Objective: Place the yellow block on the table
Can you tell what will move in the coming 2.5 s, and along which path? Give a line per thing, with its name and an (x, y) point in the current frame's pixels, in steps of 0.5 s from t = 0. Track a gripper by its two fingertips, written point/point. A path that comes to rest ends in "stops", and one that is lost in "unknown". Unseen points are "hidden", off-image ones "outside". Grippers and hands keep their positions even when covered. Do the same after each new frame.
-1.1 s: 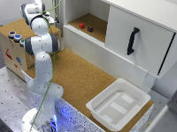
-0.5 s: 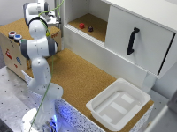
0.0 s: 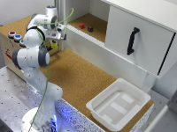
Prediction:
yellow block: (54, 46) (57, 58) (61, 64) (64, 65) stops
gripper: (57, 43)/(53, 42) (60, 56)/(57, 55) (63, 64)/(60, 62) (66, 64)/(64, 62) (67, 62)/(65, 60) (69, 59)/(63, 55)

